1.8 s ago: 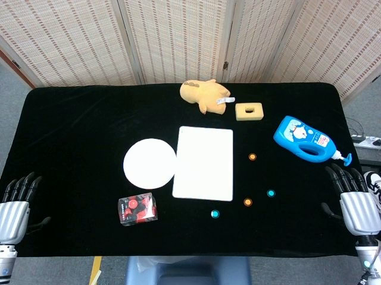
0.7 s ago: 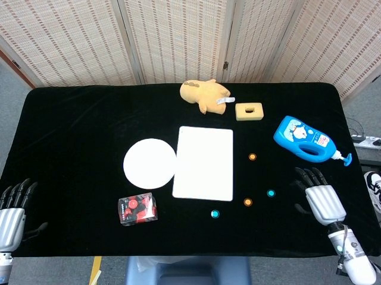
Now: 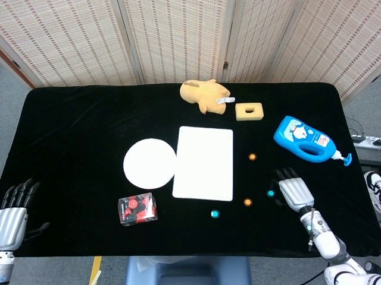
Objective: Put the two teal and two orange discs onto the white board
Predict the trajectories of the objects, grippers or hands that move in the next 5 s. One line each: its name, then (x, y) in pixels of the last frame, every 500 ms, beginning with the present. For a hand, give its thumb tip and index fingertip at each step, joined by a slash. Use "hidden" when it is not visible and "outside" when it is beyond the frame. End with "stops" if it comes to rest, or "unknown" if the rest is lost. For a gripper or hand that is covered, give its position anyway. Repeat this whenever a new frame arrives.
teal disc: (271, 194) (271, 194) (271, 194) (268, 194) (239, 186) (211, 184) (203, 186) stops
teal disc: (215, 214) (215, 214) (215, 214) (215, 214) (215, 214) (215, 214) (215, 214) (215, 214) (215, 214) (215, 214) (219, 199)
right robot hand: (275, 200)/(270, 187) (273, 198)/(269, 188) (272, 198)/(269, 188) (270, 198)/(267, 188) (241, 190)/(236, 181) (213, 189)/(202, 172) (212, 200)/(199, 184) (221, 214)/(208, 199) (219, 218)/(207, 203) (218, 218)/(207, 206) (222, 204)/(213, 194)

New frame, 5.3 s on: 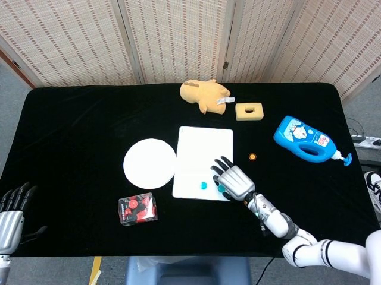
teal disc: (221, 188) (216, 186) stops
orange disc: (248, 202) hidden hidden (248, 202) (248, 202) (248, 202) (248, 203) (242, 192) (216, 172) (202, 165) (199, 164)
right robot hand: (224, 193)/(217, 185) (218, 190)/(211, 181) (223, 192)/(212, 178) (244, 199)/(236, 186) (251, 206)/(243, 194) (251, 207)/(245, 196) (251, 207)/(245, 197) (245, 197)/(239, 186) (218, 176)/(213, 167) (205, 170)/(200, 161) (202, 167)/(196, 158)

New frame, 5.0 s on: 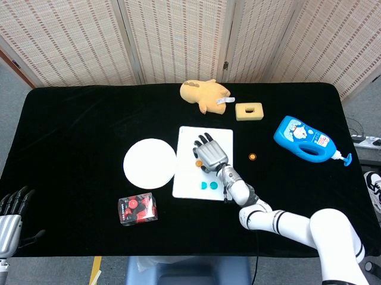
orange disc: (252, 157) hidden hidden (252, 157) (252, 157) (252, 157) (242, 157) (223, 160) (211, 164) stops
right robot hand: (202, 167)/(196, 158) (223, 162)/(215, 145) (243, 160)/(238, 145) (255, 162)/(251, 150) (254, 162)/(251, 151) (253, 162)/(250, 152) (244, 162)/(240, 153) (225, 165)/(221, 156) (213, 169)/(207, 159) (221, 166)/(213, 151) (257, 169)/(251, 144)

